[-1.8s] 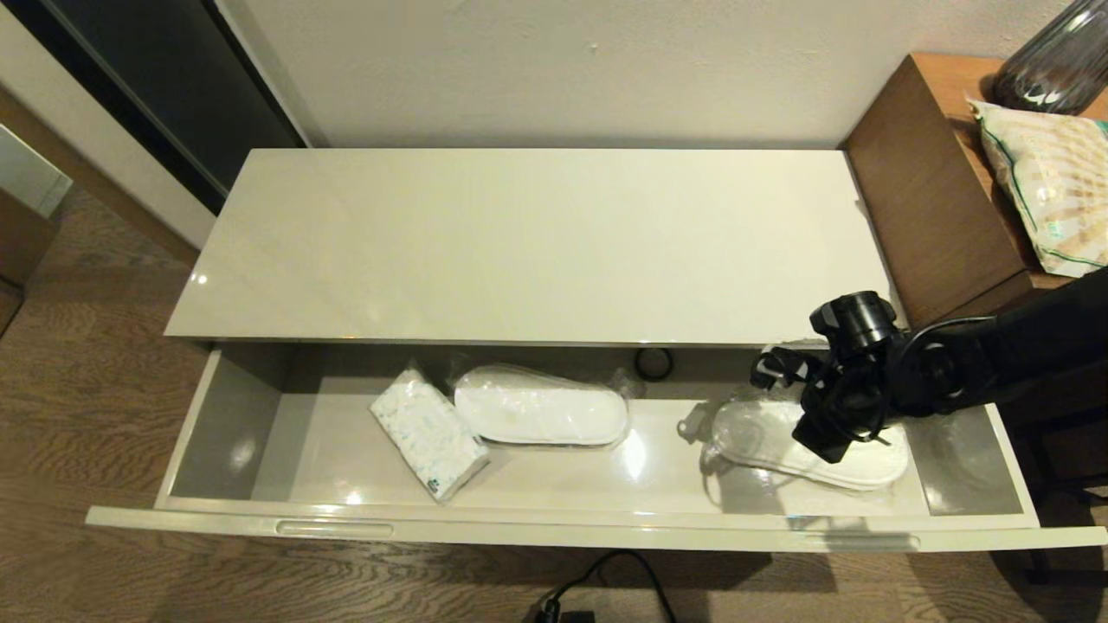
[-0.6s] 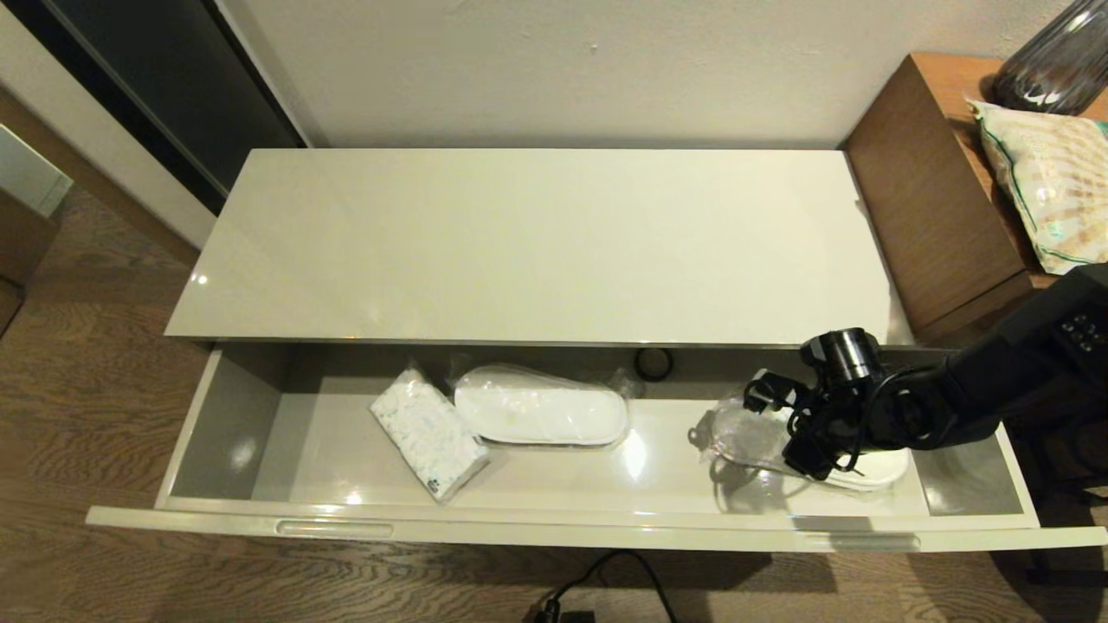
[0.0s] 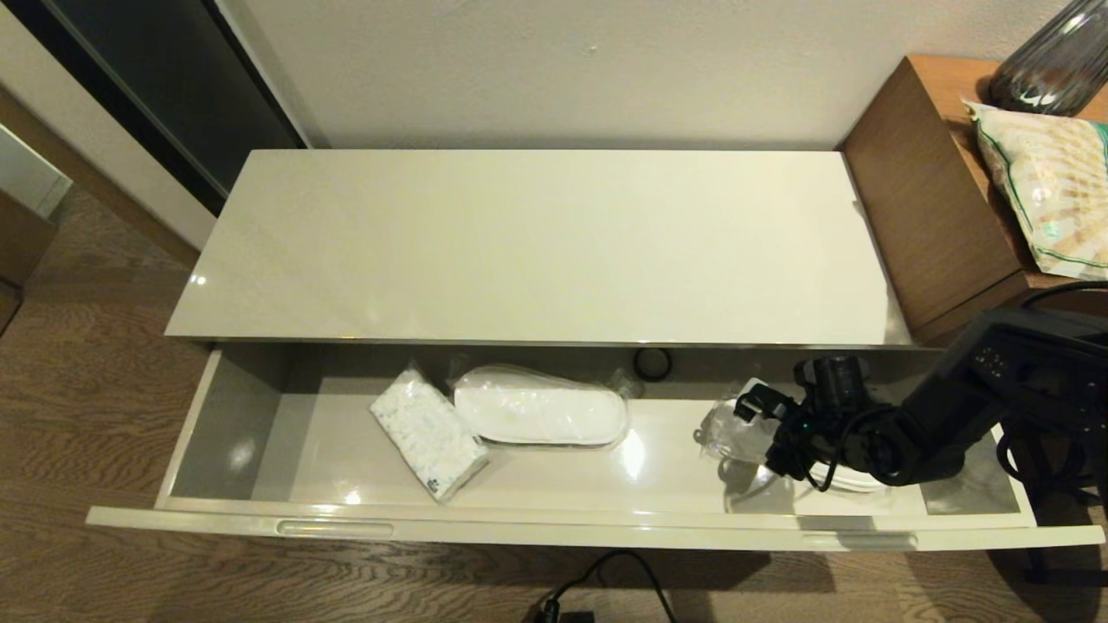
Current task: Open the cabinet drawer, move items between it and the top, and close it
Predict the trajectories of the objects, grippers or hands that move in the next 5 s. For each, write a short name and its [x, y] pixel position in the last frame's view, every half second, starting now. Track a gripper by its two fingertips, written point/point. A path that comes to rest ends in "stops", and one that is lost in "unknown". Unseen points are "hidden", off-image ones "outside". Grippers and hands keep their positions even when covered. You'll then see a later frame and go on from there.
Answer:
black robot gripper: [750, 471]/[774, 419] [762, 456]/[772, 435] [766, 453]/[773, 439] [776, 451]/[785, 433] [786, 455]/[806, 411] [786, 457]/[810, 406] [782, 457]/[809, 403] [772, 454]/[797, 404] [760, 452]/[781, 412] [761, 441]/[773, 418] [765, 434]/[772, 422]

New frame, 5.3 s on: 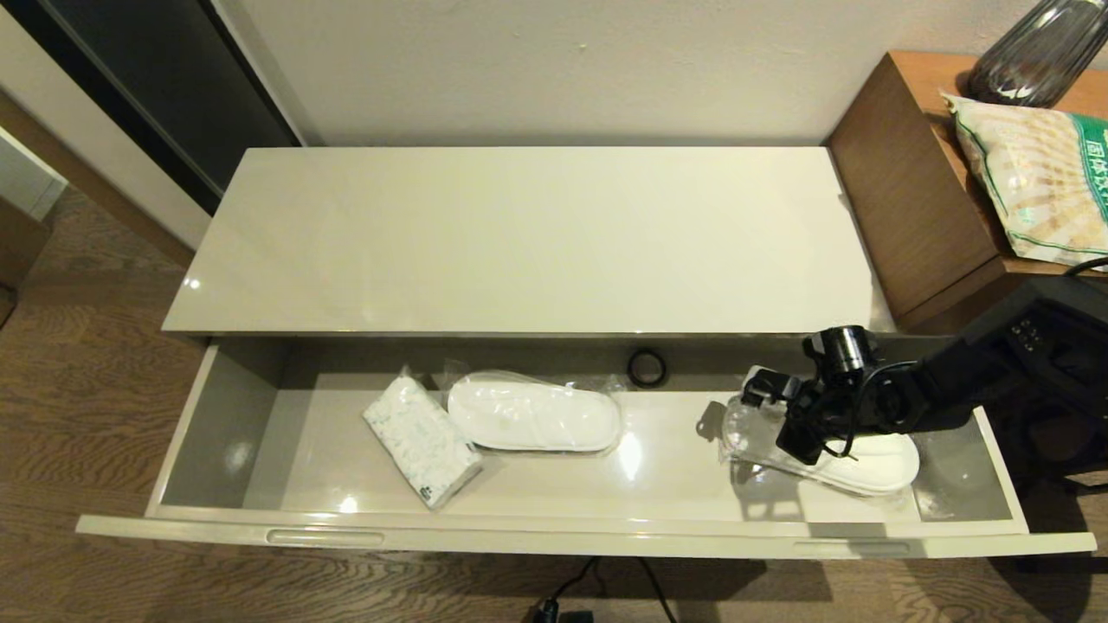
white slippers in plastic wrap: [819, 445] [825, 445] [817, 443] [817, 444] [816, 446] [815, 447] [815, 447] [813, 447] [816, 442] [830, 440] [851, 437]
black robot gripper: [770, 434]/[777, 422] [785, 429]/[793, 415] [796, 431]/[821, 389] [794, 444]/[821, 400] [791, 457]/[822, 410] [787, 469]/[820, 421] [779, 472]/[809, 430] [779, 464]/[796, 440] [790, 452]/[798, 441] [809, 440]/[816, 430] [830, 433]/[837, 423]

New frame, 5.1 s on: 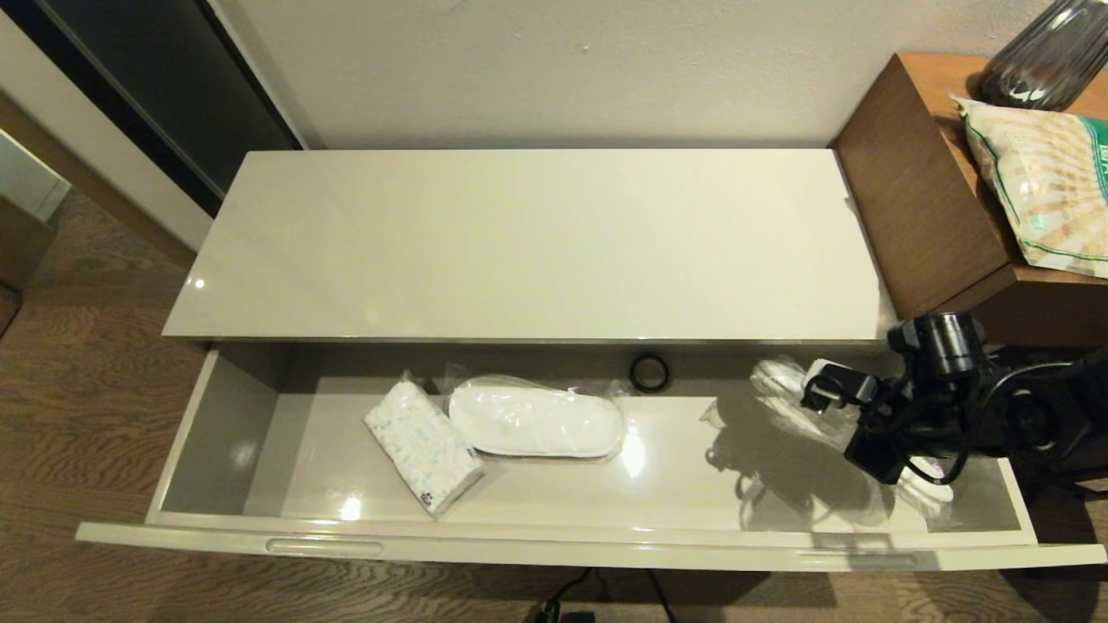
white slippers in plastic wrap: [853, 436] [908, 418] [902, 370] [866, 308] [831, 245] [825, 236] stops
black robot gripper: [833, 433]/[840, 422] [881, 411]/[888, 399] [870, 365]/[886, 351] [830, 308]/[859, 291] [790, 252]/[833, 231] [786, 232]/[839, 212] [873, 256]/[930, 230] [1011, 311]/[1070, 277] outside outside outside

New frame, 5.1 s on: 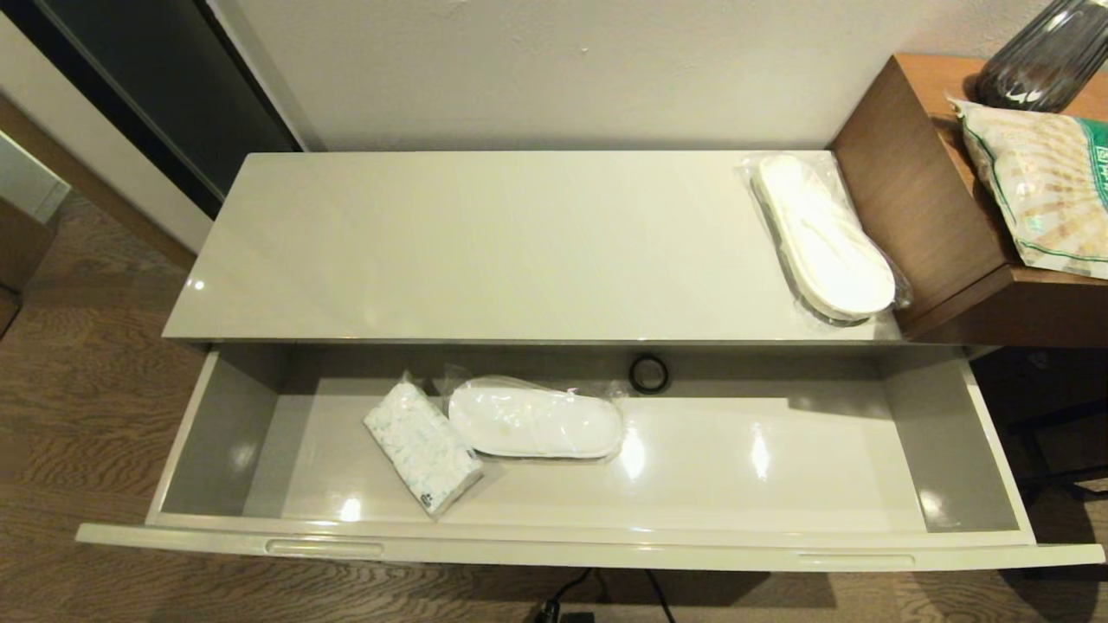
black robot gripper: outside outside outside outside outside outside outside outside [891, 311]/[959, 294] [824, 279]/[890, 264] [784, 263]/[848, 251]

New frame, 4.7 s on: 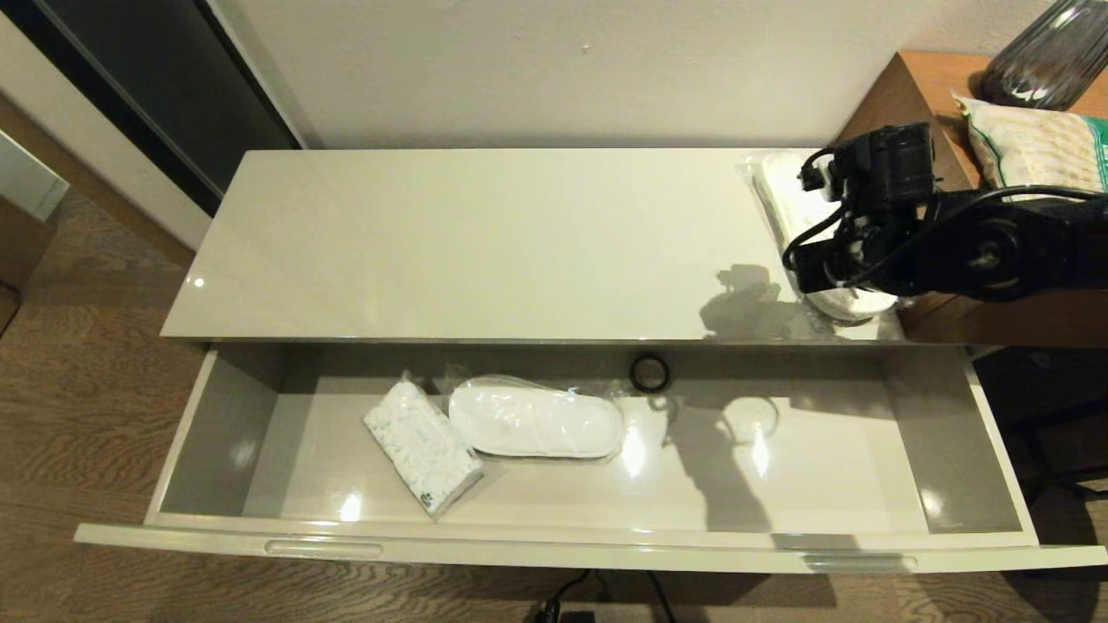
white slippers in plastic wrap: [824, 235] [823, 235] [827, 235] [843, 235] [895, 238] [986, 357] [971, 467] [915, 510] [848, 452] [818, 446] [760, 443]
black robot gripper: [802, 268]/[867, 254] [786, 263]/[845, 252] [806, 263]/[832, 258] [827, 262]/[841, 259] [883, 264]/[897, 259] [998, 388]/[1012, 382] [986, 502]/[999, 495] [923, 544]/[936, 537] [844, 476]/[858, 471] [821, 468]/[844, 461] [818, 477]/[884, 464]

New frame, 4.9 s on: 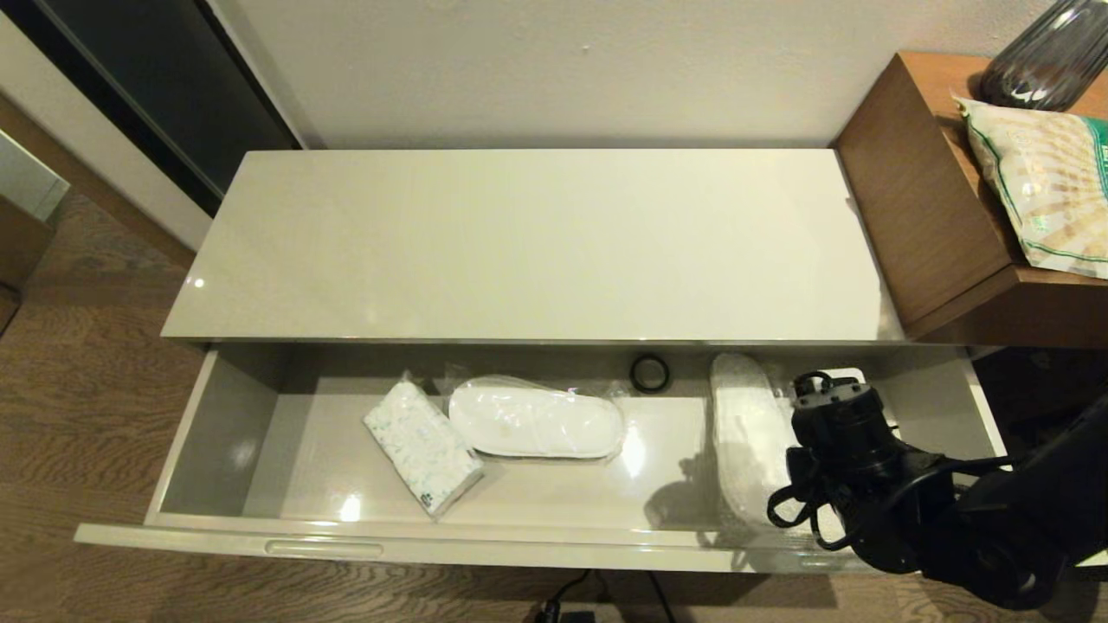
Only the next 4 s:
black robot gripper: [798, 479]/[864, 466] [950, 465]/[1015, 454] outside outside outside outside outside outside outside

